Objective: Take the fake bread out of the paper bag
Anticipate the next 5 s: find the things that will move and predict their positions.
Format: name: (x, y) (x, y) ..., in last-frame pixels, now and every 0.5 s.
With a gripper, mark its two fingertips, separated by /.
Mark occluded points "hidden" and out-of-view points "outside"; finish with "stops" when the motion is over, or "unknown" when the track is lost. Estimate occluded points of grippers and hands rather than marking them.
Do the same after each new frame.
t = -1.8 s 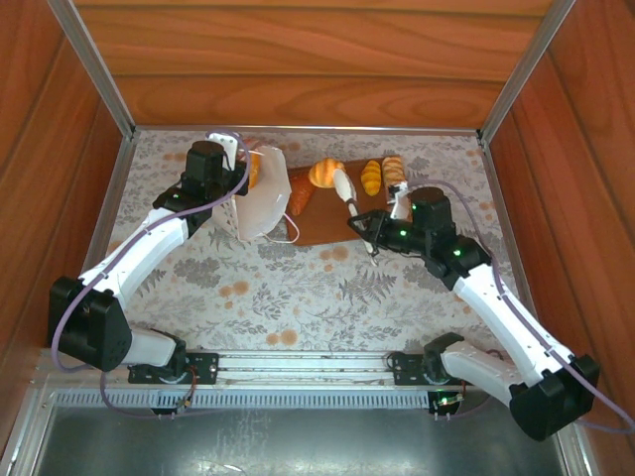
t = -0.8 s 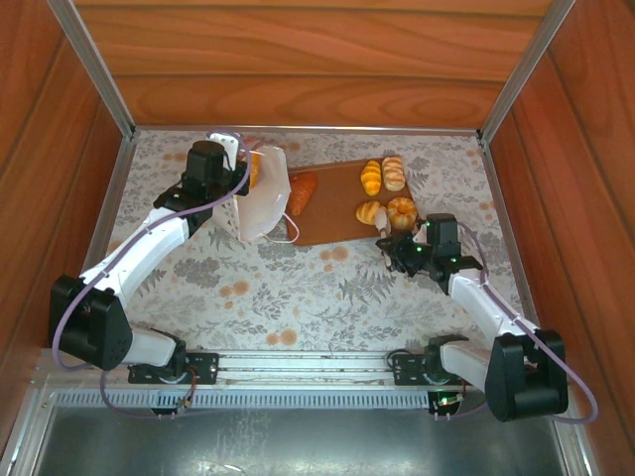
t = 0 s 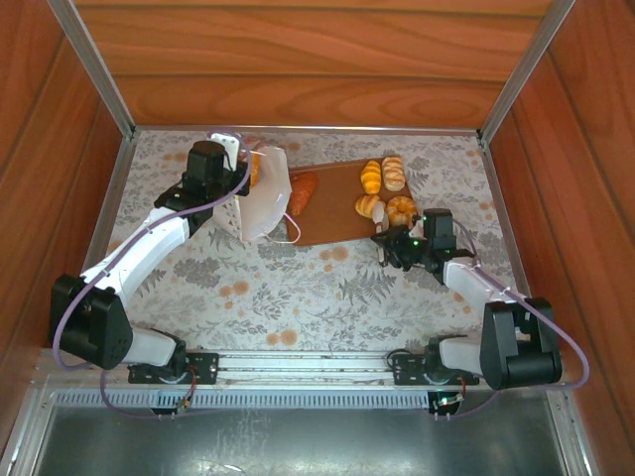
white-tipped tongs: (380, 232) (383, 235) (391, 238) (381, 237) (372, 236) (367, 234) (368, 231) (351, 227) (323, 223) (299, 213) (282, 197)
robot's right gripper: (372, 238)/(377, 248) (376, 242)/(383, 254) (383, 245)/(389, 256) (371, 244)/(377, 252) (361, 243)/(367, 251) (358, 242)/(365, 249) (363, 238)/(369, 245) (358, 229)/(364, 235) (331, 228)/(340, 231) (295, 224)/(305, 225) (277, 205)/(289, 207)

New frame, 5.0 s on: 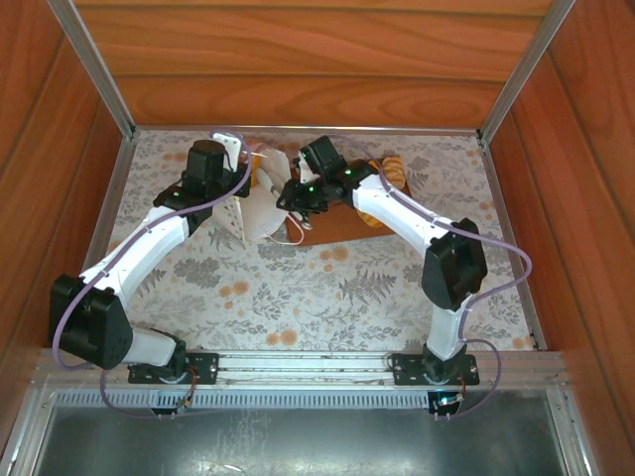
golden croissant: (250, 172) (249, 172) (248, 173) (248, 174) (246, 174) (245, 174) (253, 176) (262, 176) (278, 173) (312, 170) (334, 167)
white-tipped tongs: (282, 197) (277, 193) (273, 188) (270, 186) (269, 188) (269, 189) (281, 196) (290, 201) (306, 202) (336, 203) (354, 200)
robot's right gripper: (277, 206)/(290, 208) (270, 193)/(284, 196) (267, 191)/(281, 193) (267, 190)/(281, 193) (263, 188)/(276, 190) (266, 194)/(275, 195) (275, 201)/(283, 202) (286, 212)/(293, 213) (290, 213)/(297, 215) (317, 217)/(323, 220) (350, 206)/(354, 211)

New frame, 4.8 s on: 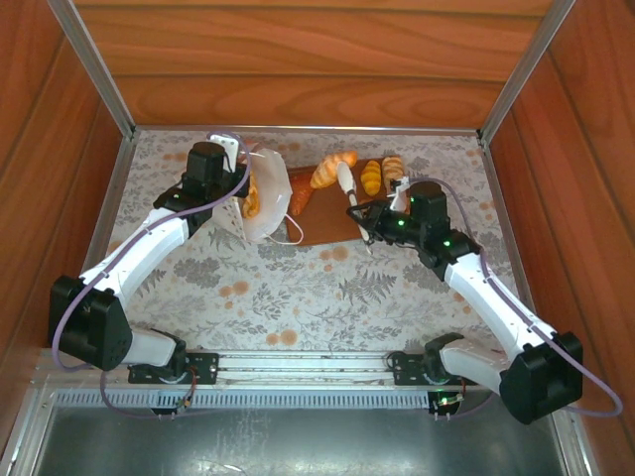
white-tipped tongs: (354, 203) (354, 195) (353, 186) (350, 187) (349, 189) (356, 193) (362, 196) (368, 194) (373, 184) (375, 178) (373, 178)
robot's right gripper: (347, 212)/(351, 217) (349, 197)/(352, 204) (346, 188)/(348, 195) (342, 187)/(345, 194) (341, 192)/(345, 201) (343, 193)/(348, 206) (349, 197)/(355, 210) (364, 195)/(370, 205) (364, 183)/(370, 193) (367, 177)/(372, 187) (365, 178)/(371, 188)

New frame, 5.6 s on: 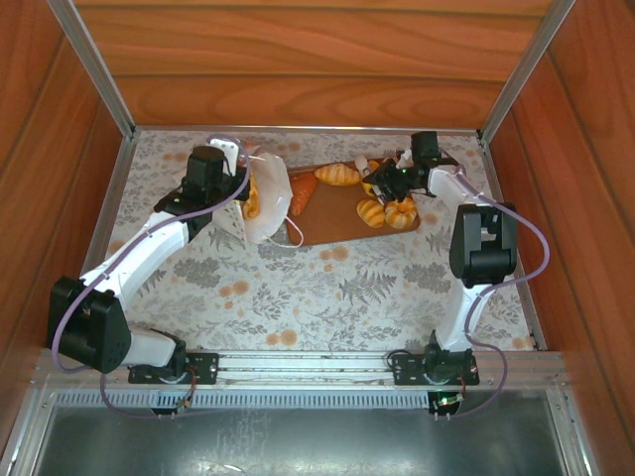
white-tipped tongs: (371, 181) (372, 185) (361, 196) (355, 205) (354, 201) (354, 203) (337, 206) (308, 212) (281, 213) (276, 208) (273, 208)
robot's right gripper: (364, 181)/(370, 190) (363, 186)/(370, 195) (359, 191)/(365, 198) (349, 208)/(354, 214) (347, 203)/(352, 208) (348, 204)/(353, 209) (335, 211)/(342, 216) (297, 233)/(308, 235) (279, 222)/(292, 224) (269, 211)/(283, 212) (267, 208)/(281, 209)

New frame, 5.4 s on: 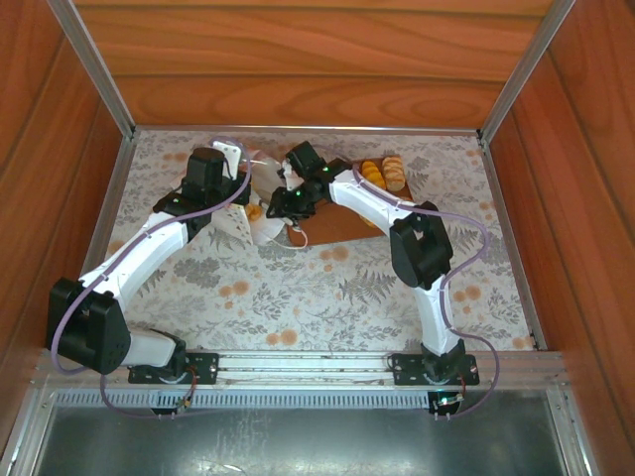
long braided bread: (248, 187) (250, 189) (257, 191) (271, 198) (295, 201) (326, 204) (332, 203) (326, 206) (323, 210) (320, 213) (318, 216)
white-tipped tongs: (270, 207) (273, 210) (284, 217) (301, 231) (320, 239) (340, 243) (337, 239) (331, 240) (327, 242) (324, 243) (331, 236)
robot's left gripper: (248, 175)/(248, 175) (248, 175)/(248, 175) (245, 171)/(245, 171) (241, 167)/(241, 167) stops
robot's right gripper: (268, 216)/(281, 218) (271, 219)/(279, 220) (281, 224)/(288, 225) (297, 240)/(304, 242) (328, 254)/(334, 256) (344, 256)/(350, 260) (332, 247)/(337, 252) (323, 246)/(328, 252) (316, 246)/(322, 254) (309, 248)/(318, 257) (318, 246)/(328, 256)

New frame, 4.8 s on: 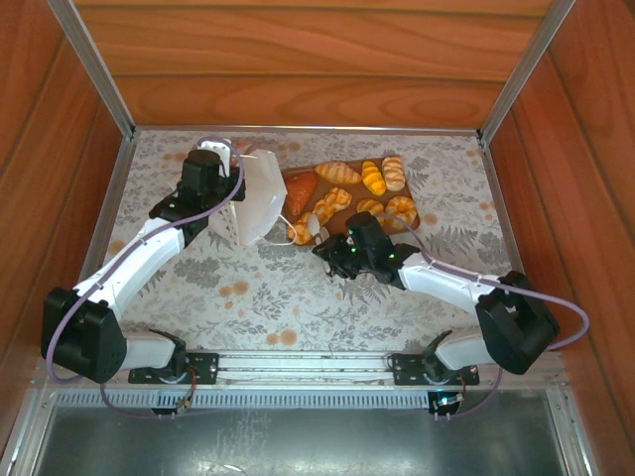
white-tipped tongs: (322, 244) (344, 224) (318, 215) (279, 230) (266, 225) (257, 220) (253, 214) (254, 209) (264, 212) (281, 218) (297, 225)
robot's left gripper: (239, 169)/(239, 169) (237, 167)/(238, 167) (241, 168)/(241, 168) (243, 169)/(243, 169) (250, 172)/(250, 172) (251, 174)/(252, 174) (253, 175)/(253, 175) (253, 175)/(253, 175) (249, 173)/(250, 173) (245, 171)/(245, 171) (240, 170)/(241, 170)
robot's right gripper: (313, 252)/(323, 261) (336, 233)/(347, 241) (318, 219)/(330, 223) (272, 244)/(285, 246) (262, 233)/(276, 237) (253, 226)/(267, 232) (248, 220)/(261, 227) (246, 217)/(258, 224) (254, 218)/(264, 222) (266, 220)/(276, 223) (293, 233)/(303, 235)

